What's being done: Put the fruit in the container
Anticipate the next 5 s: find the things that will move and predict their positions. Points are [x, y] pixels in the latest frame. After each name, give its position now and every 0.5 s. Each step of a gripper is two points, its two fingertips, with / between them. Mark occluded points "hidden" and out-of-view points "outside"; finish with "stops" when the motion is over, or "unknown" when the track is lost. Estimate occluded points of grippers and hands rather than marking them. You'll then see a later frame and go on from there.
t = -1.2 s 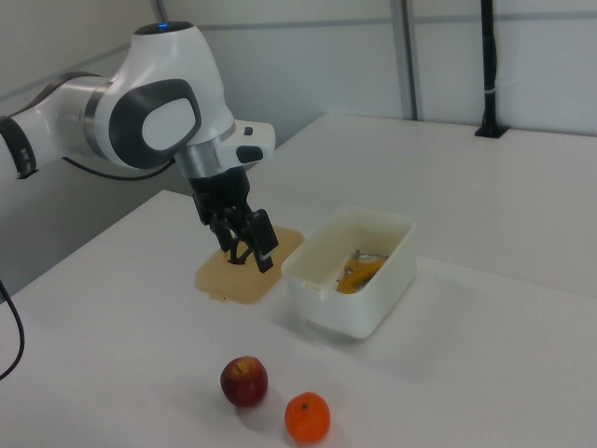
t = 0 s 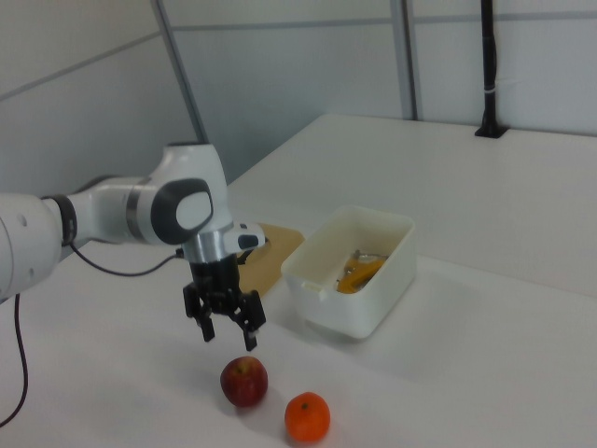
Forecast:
red apple: [244, 382] [249, 356] [254, 331] [293, 281] [330, 252] [343, 274] [355, 293] stops
orange: [307, 417] [307, 417] [307, 417] [307, 417] [307, 417] [307, 417] [307, 417] [310, 412] [314, 397] [327, 323] [341, 249]
gripper: [251, 349]/[212, 340] [263, 381]/[223, 375] [264, 350]/[230, 345] [311, 261]/[277, 259] [340, 258]/[308, 248] [322, 286]/[288, 275] [307, 375]/[264, 366] [322, 417]/[278, 407] [331, 406]/[294, 400] [338, 303]/[300, 300] [355, 250]/[323, 245]

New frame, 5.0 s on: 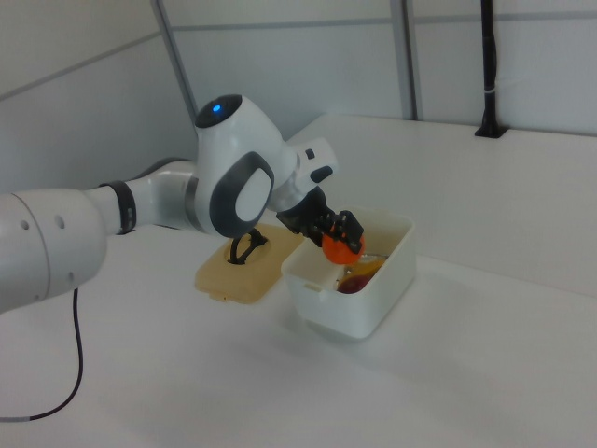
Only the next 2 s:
orange: [342, 244] [322, 284] [317, 293] stops
gripper: [357, 249]/[325, 244] [355, 253]/[319, 241] [301, 280]/[266, 266] [268, 277]/[233, 258] [265, 273]/[230, 252]

